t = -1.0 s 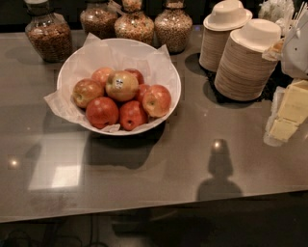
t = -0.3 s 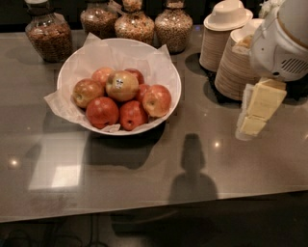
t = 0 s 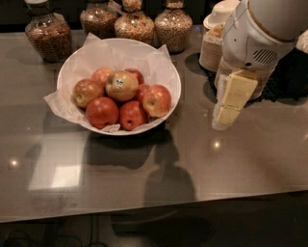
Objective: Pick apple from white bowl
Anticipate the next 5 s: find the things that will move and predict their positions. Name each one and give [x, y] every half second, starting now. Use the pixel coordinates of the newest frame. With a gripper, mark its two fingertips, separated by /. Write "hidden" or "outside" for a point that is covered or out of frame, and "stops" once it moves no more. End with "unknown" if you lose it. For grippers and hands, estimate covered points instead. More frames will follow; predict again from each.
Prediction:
robot gripper: [219, 126]/[205, 39] [211, 124]/[200, 38] [187, 117]/[186, 36] [162, 103]/[164, 28] [148, 100]/[147, 30] [136, 101]/[133, 37] [125, 104]/[119, 47] [123, 105]/[116, 56] [123, 106]/[116, 60] [123, 107]/[116, 63] [123, 107]/[117, 67]

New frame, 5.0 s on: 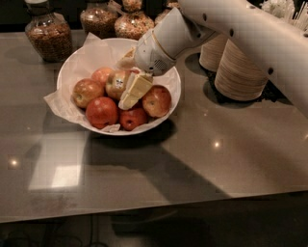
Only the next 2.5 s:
yellow-red apple with sticker: [122, 86] [121, 85] [121, 85] [126, 78] [132, 63] [137, 54]
robot gripper: [123, 107]/[117, 67] [121, 102]/[117, 72] [120, 101]/[117, 72] [124, 95]/[121, 63] [132, 84]/[126, 46] [137, 77]/[130, 35]

